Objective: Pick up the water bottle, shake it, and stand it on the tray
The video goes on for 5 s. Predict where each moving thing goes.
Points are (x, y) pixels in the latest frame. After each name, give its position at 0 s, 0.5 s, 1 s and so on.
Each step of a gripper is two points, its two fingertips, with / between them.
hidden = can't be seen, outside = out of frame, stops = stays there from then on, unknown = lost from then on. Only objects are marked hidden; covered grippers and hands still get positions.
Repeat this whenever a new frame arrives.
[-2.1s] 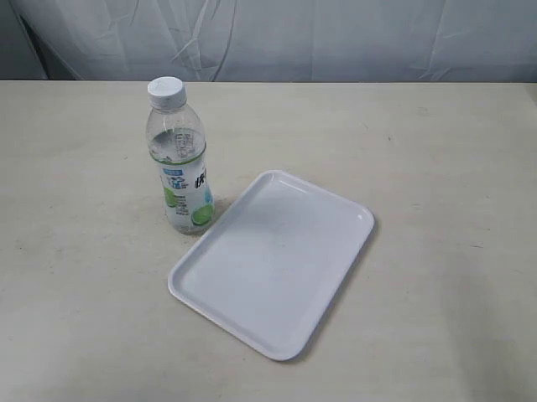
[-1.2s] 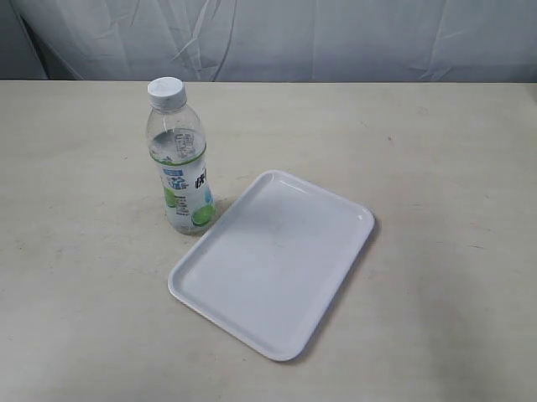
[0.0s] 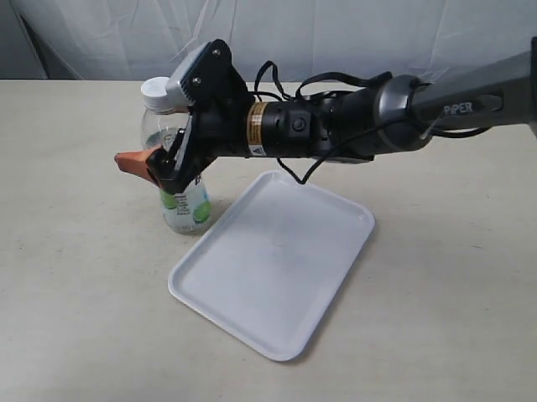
clear water bottle with white cap: (175, 157) (175, 157) (175, 157) (189, 94) (266, 119) (257, 82) (275, 157) (277, 164) (296, 173) (247, 176) (237, 194)
robot's right gripper: (118, 164)/(158, 104) (134, 189)/(174, 136) (143, 169)/(177, 135) (149, 119)/(189, 93) (233, 57)/(287, 33) outside (184, 142)/(231, 117) (153, 167)/(209, 142) (245, 165)/(294, 144) (210, 188)/(251, 157) (200, 207)/(240, 176)

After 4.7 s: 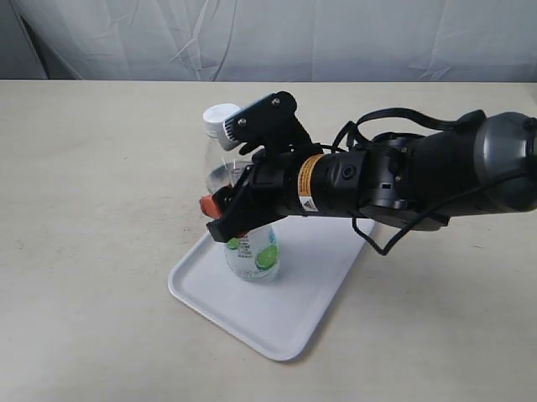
robot's right gripper: (204, 207)/(244, 175) (200, 207)/(240, 176) (200, 218)/(249, 182) (201, 196)/(263, 156) (188, 109)/(264, 71) (312, 67)/(314, 66) (335, 57)/(337, 56) outside outside outside outside

